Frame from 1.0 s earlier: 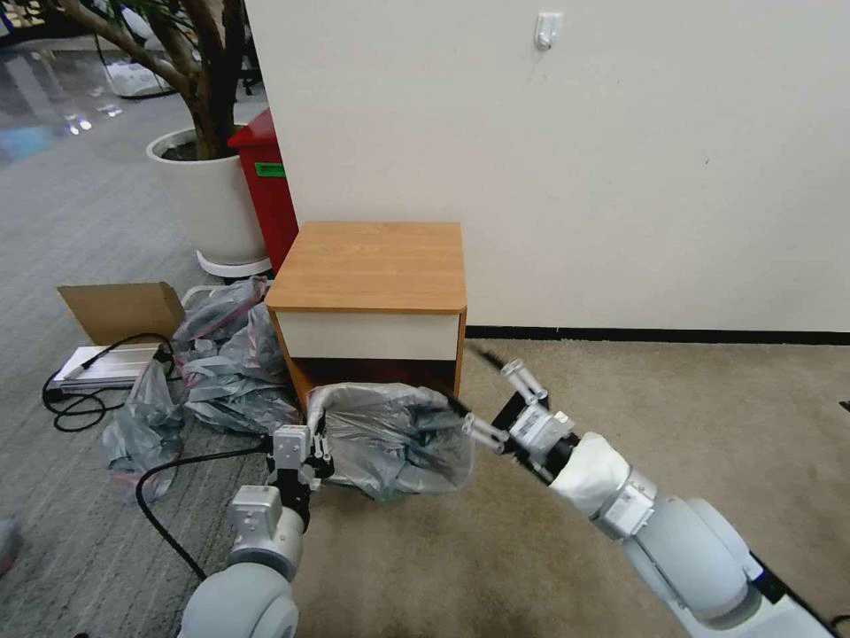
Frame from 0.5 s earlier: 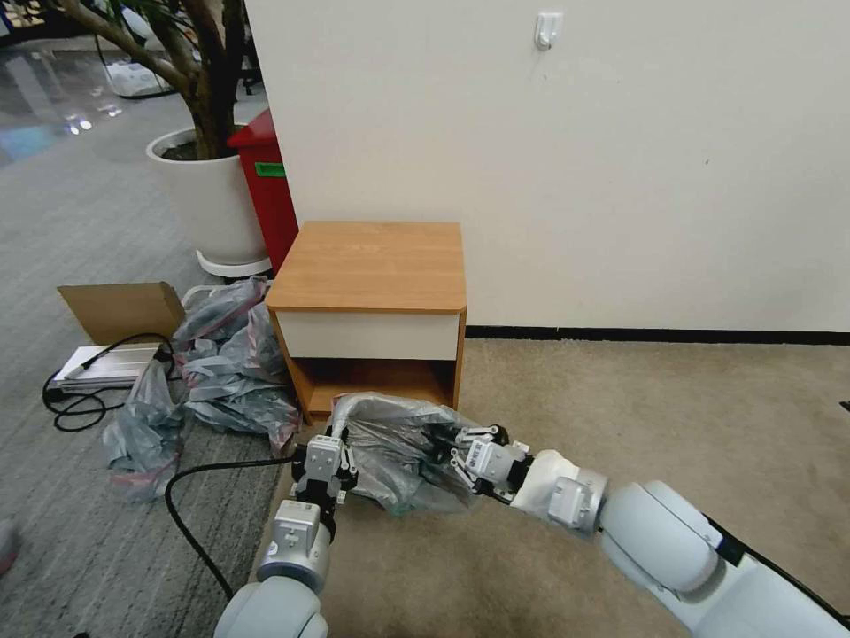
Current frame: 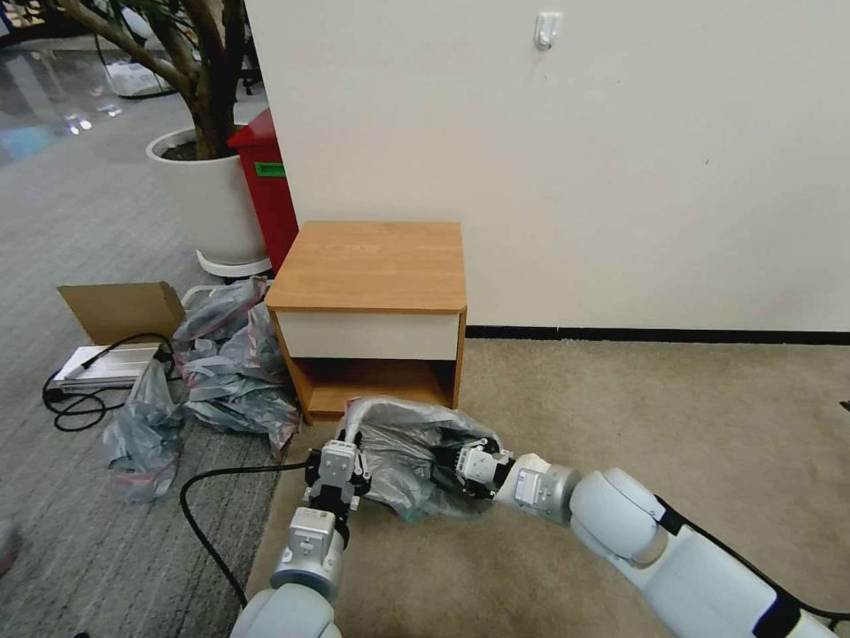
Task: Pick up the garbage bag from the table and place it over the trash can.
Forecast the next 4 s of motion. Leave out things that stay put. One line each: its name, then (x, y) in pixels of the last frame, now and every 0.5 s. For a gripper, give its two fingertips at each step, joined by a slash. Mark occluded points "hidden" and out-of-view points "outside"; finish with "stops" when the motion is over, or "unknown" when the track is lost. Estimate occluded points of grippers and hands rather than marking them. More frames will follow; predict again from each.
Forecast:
trash can with gray bag: (424, 460) (438, 472) (436, 475) (434, 482) (433, 509) (431, 520) stops
gray plastic garbage bag: (424, 457) (438, 471) (436, 473) (434, 480) (433, 505) (431, 514) stops
robot's left gripper: (357, 420)/(360, 421) (381, 430)/(385, 431) (369, 432)/(373, 433) (362, 457)/(365, 457) (365, 484)/(368, 484) (355, 487)/(382, 483) (317, 464)/(372, 460) (272, 420)/(328, 421) (274, 421)/(333, 425)
robot's right gripper: (434, 451)/(434, 452) (414, 459)/(414, 460) (415, 464)/(415, 464) (441, 390)/(435, 396) (465, 390)/(428, 415) (475, 391)/(424, 427) (501, 391)/(446, 414) (582, 435)/(520, 437) (585, 431)/(523, 434)

